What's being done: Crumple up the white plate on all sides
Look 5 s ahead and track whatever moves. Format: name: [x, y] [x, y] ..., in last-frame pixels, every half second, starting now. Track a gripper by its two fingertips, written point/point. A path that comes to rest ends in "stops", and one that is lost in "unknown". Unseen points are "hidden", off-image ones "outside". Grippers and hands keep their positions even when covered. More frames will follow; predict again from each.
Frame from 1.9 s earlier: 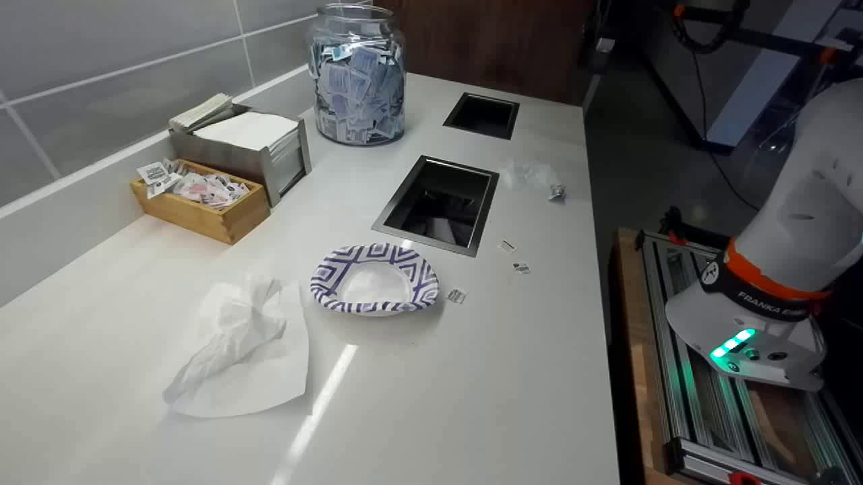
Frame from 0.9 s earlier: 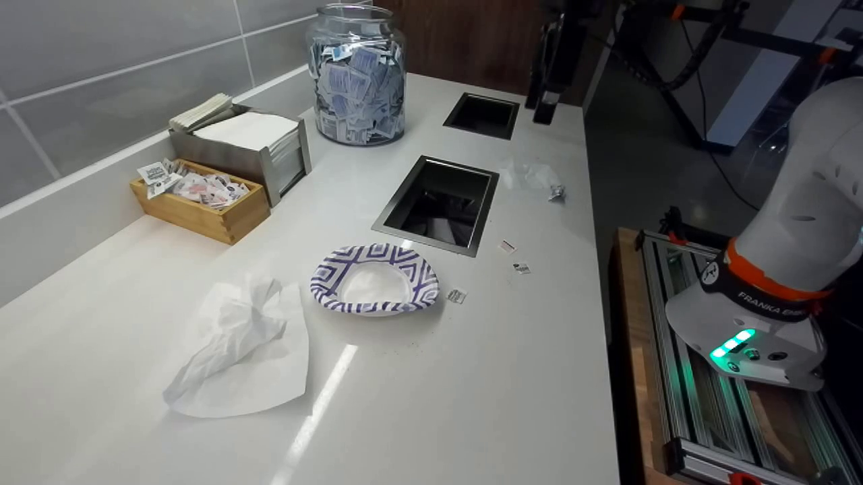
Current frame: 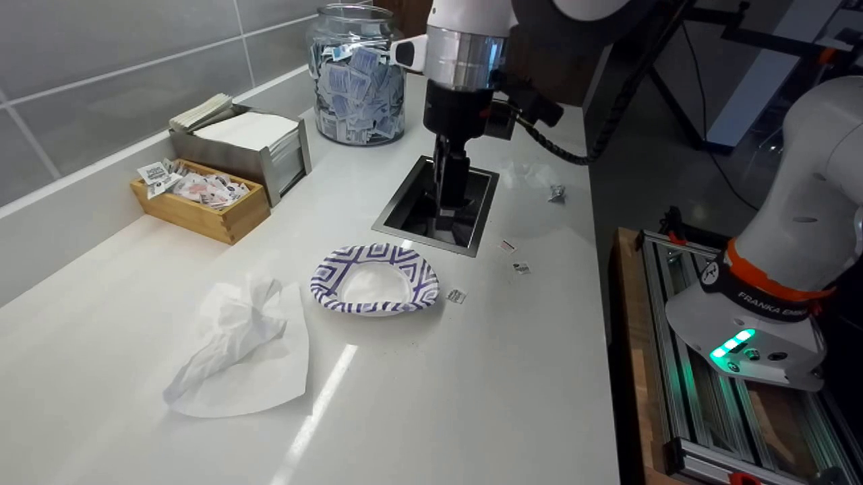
white paper plate with purple patterned rim: [375, 282] [375, 282] [373, 282] [372, 283] [369, 284] [367, 286] [367, 287] [367, 287] [367, 287] [362, 291] [360, 267]
gripper: [439, 196]/[444, 228] [419, 232]/[419, 270] [419, 235]/[419, 272] [412, 250]/[413, 290] [416, 265]/[418, 308] [406, 259]/[405, 302] [395, 251]/[383, 290] [387, 251]/[369, 288] [382, 263]/[363, 301] [373, 269]/[364, 286] [368, 248]/[367, 250]

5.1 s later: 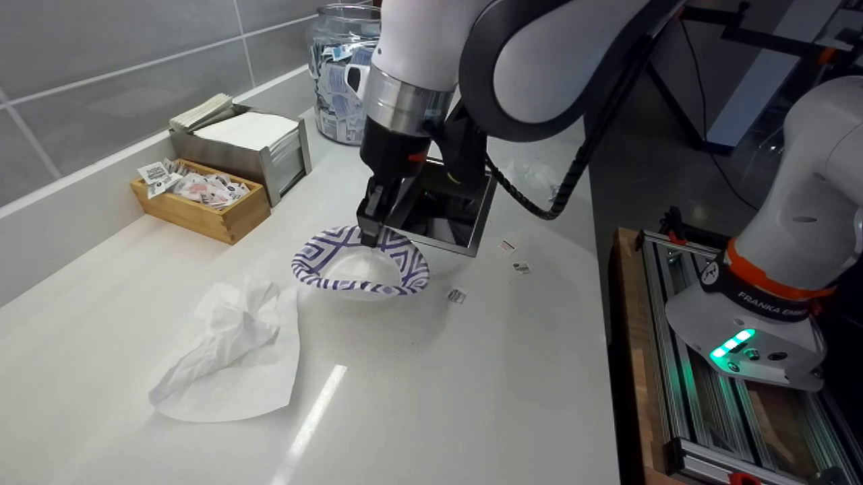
white paper plate with purple patterned rim: [360, 263] [396, 203] [390, 209] [384, 211] [380, 220] [368, 234] [365, 233] [354, 247] [343, 256] stops
gripper: [370, 243]/[369, 244] [395, 174]/[395, 176] [380, 175]/[380, 177] [373, 175]/[374, 178] [367, 185]/[367, 187] [361, 209]/[361, 211] [363, 222]/[363, 225] [348, 237]/[348, 240] [336, 251]/[336, 253] [333, 253]/[332, 255] [338, 252]/[336, 265]

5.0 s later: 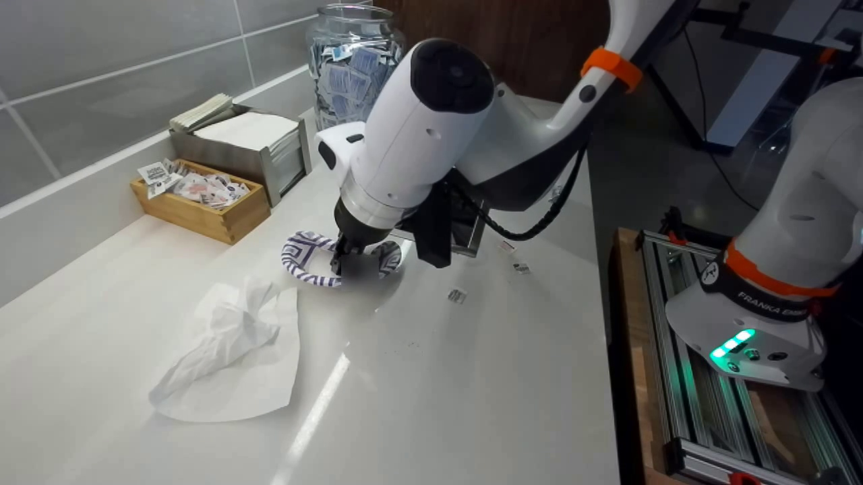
white paper plate with purple patterned rim: [341, 259] [343, 260] [345, 261] [347, 263] [347, 263] [347, 258] [336, 262] [327, 257] [347, 243] [377, 248] [385, 258]
gripper: [338, 252]/[336, 265] [351, 228]/[344, 272] [349, 194]/[340, 251] [344, 229]/[336, 285] [354, 250]/[347, 305] [347, 268]/[343, 296] [326, 280]/[326, 282] [319, 269]/[319, 270] [342, 240]/[342, 240] [389, 248]/[389, 247] [407, 278]/[407, 278]

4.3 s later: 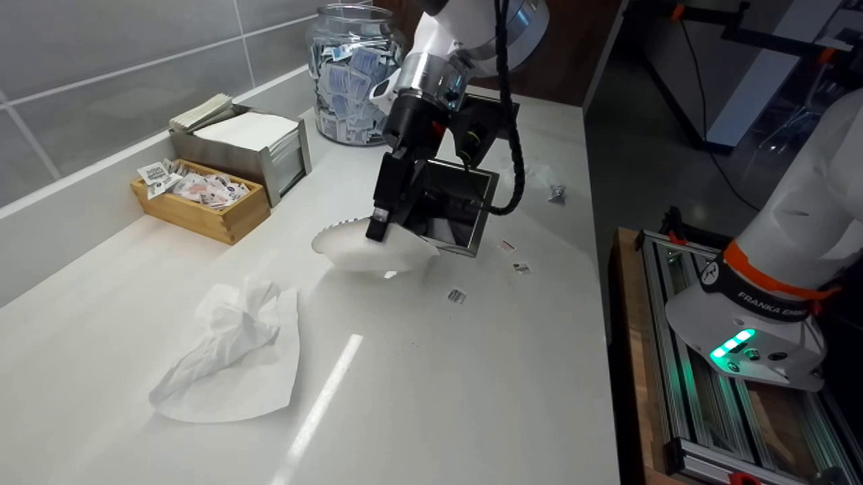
white paper plate with purple patterned rim: [375, 245] [382, 255] [389, 264] [395, 273] [394, 274] [394, 276] [391, 273] [387, 269] [380, 262] [374, 256] [374, 256]
gripper: [377, 242]/[377, 242] [402, 267]/[402, 267] [407, 285]/[407, 285] [407, 289]/[406, 289] [405, 295]/[405, 295] [403, 297]/[403, 298] [402, 296]/[402, 297] [398, 286]/[399, 289] [386, 260]/[389, 287] [365, 247]/[370, 290] [351, 235]/[355, 281]

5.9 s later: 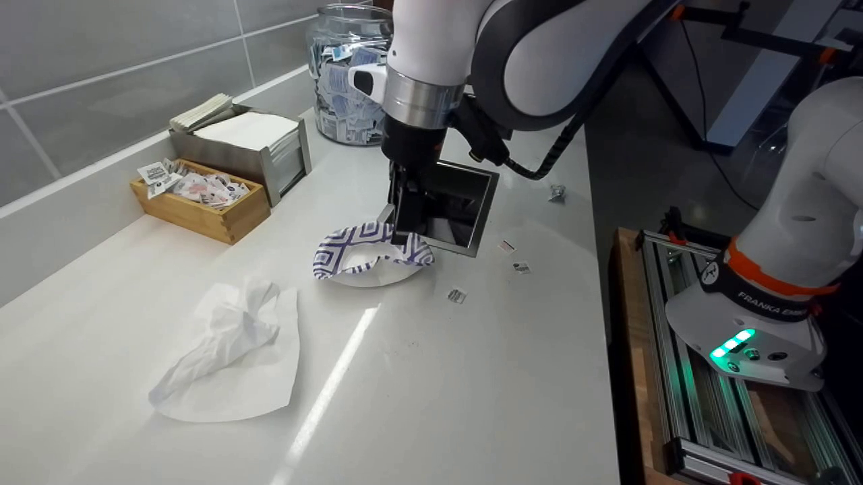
white paper plate with purple patterned rim: [374, 256] [374, 256] [372, 255] [371, 255] [365, 254] [358, 256] [369, 269] [378, 249] [388, 229] [389, 224] [382, 234]
gripper: [393, 203]/[398, 241] [394, 213]/[404, 250] [395, 219]/[408, 256] [391, 223]/[403, 260] [383, 233]/[393, 270] [385, 250]/[390, 270] [386, 258]/[386, 260] [392, 221]/[392, 222] [387, 177]/[387, 177] [380, 176]/[381, 177] [376, 198]/[376, 199]

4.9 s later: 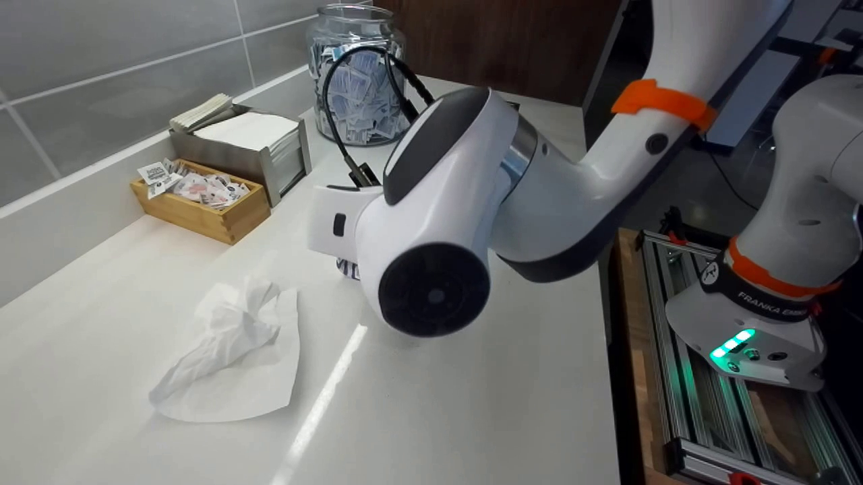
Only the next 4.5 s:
white paper plate with purple patterned rim: [382, 234] hidden hidden hidden hidden hidden [340, 248] [338, 287] [330, 302] [330, 302]
gripper: [376, 196]/[376, 196] [376, 204]/[376, 205] [380, 211]/[381, 212] [376, 213]/[377, 214] [369, 215]/[369, 215] [360, 216]/[360, 217] [350, 223]/[352, 227] [335, 240]/[344, 275] [330, 226]/[338, 284] [323, 212]/[319, 271]

